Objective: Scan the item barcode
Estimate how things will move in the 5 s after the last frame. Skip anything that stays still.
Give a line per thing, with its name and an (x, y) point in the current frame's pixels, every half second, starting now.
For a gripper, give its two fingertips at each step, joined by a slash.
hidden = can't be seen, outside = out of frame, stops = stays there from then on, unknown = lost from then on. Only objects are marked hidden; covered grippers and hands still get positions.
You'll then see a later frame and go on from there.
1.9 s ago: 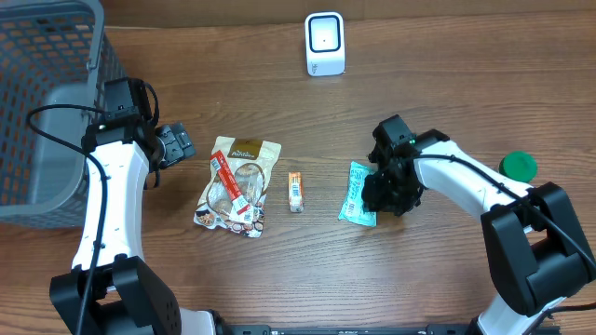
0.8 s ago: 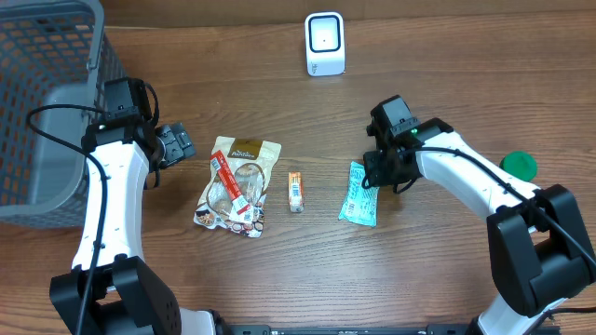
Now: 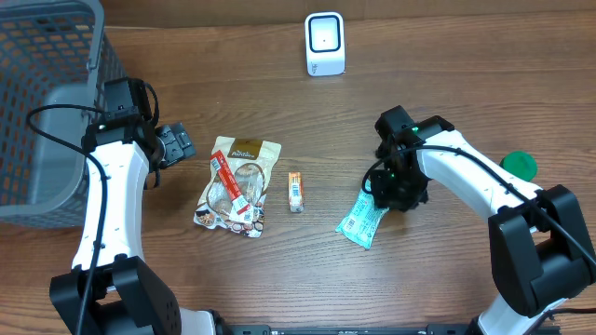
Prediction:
teal packet: (364, 215) (364, 215) (364, 201) (364, 196) (364, 193) (364, 193) (372, 193) (375, 191) (381, 178) (371, 168) (368, 163)
robot's right gripper: (377, 211)/(389, 211) (371, 240)/(374, 240) (365, 224)/(367, 224) (369, 181)/(391, 179) (370, 182)/(392, 177) (370, 189)/(389, 185) (385, 188)/(401, 185) (389, 189)/(405, 187) (401, 182)/(402, 182) (392, 161)/(392, 161) (391, 152)/(391, 152)

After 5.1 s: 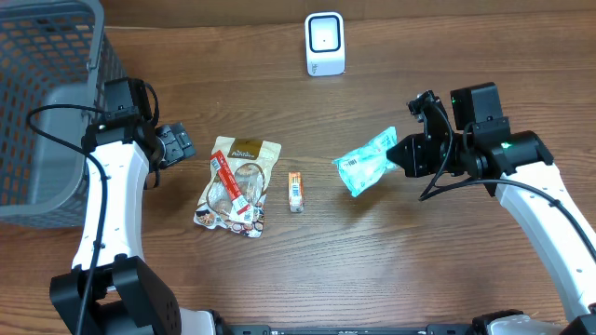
teal packet: (368, 162) (375, 175) (384, 163) (394, 92) (345, 49) (331, 18) (327, 8) (328, 11) (326, 15) (324, 20) (324, 23)
robot's right gripper: (391, 155)/(392, 155) (404, 171)/(404, 171) (408, 156)/(409, 156) (430, 78)/(430, 78) (364, 37)/(364, 37) (341, 16)/(342, 16) (332, 7)/(332, 7) (332, 10)/(332, 10) (329, 12)/(329, 12) (327, 21)/(327, 21) (326, 30)/(326, 30)

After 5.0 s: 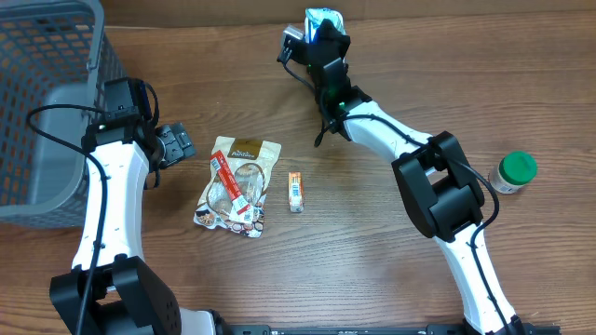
teal packet: (324, 23) (322, 30) (326, 24) hidden (428, 150) (439, 168) (439, 168) (447, 168) (462, 167) (468, 166) (474, 166)
robot's right gripper: (326, 30)/(326, 30) (322, 38)/(322, 38) (329, 30)/(329, 30) (378, 35)/(378, 35) (440, 134)/(440, 134) (440, 155)/(462, 147) (417, 140)/(435, 143) (406, 164)/(421, 166) (433, 166)/(449, 168) (444, 164)/(460, 166) (357, 157)/(376, 157)

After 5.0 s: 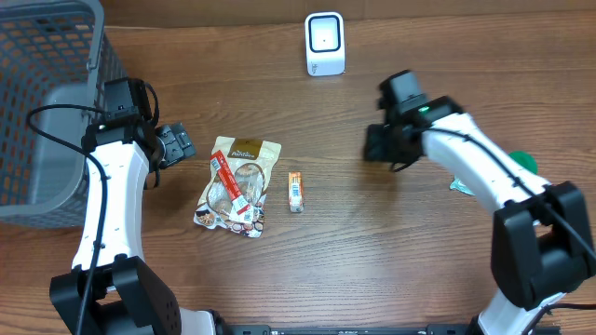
small orange packet: (295, 192) (295, 192) (297, 192) hidden hidden hidden hidden hidden (369, 181) stops
robot's right gripper: (357, 157)/(376, 157) (293, 174)/(316, 170) (283, 178)/(305, 174) (290, 189)/(304, 186) (318, 180)/(325, 179) (356, 167)/(363, 165) (369, 179)/(382, 177) (358, 184)/(375, 181) (372, 174)/(391, 172) (378, 181)/(392, 180) (370, 188)/(384, 188)

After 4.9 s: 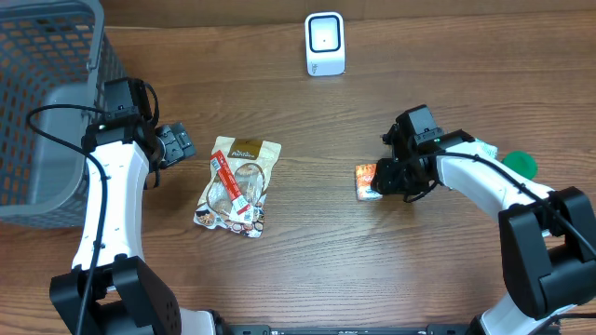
small orange packet: (369, 181) (369, 181) (370, 181) (371, 178) (370, 181) (368, 182) (368, 182) (369, 184) (370, 181) (373, 175) (376, 169)
robot's right gripper: (371, 189)/(385, 188) (368, 183)/(381, 183) (370, 184)/(381, 184) (373, 180)/(381, 181) (372, 182)/(378, 182) (369, 181)/(377, 181) (372, 182)/(378, 182) (373, 185)/(378, 184) (373, 179)/(373, 179) (378, 164)/(378, 164) (385, 166)/(385, 166)

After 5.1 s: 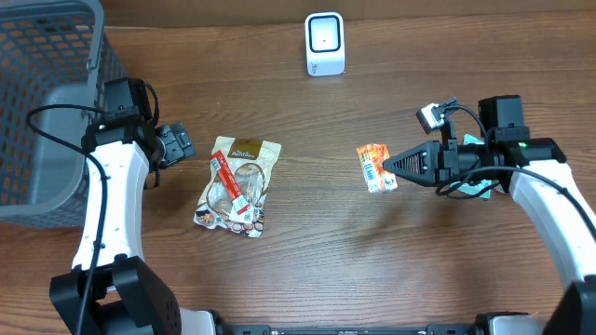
small orange packet: (376, 167) (379, 171) (379, 169) (380, 157) (386, 143) hidden hidden hidden (337, 24) (332, 15) (328, 25)
robot's right gripper: (386, 167)/(386, 167) (391, 171)/(391, 171) (391, 166)/(391, 166) (389, 162)/(389, 162) (409, 112)/(409, 112) (391, 58)/(391, 58) (346, 55)/(346, 55) (328, 42)/(328, 42) (332, 35)/(332, 35) (335, 21)/(335, 21) (329, 32)/(329, 32)

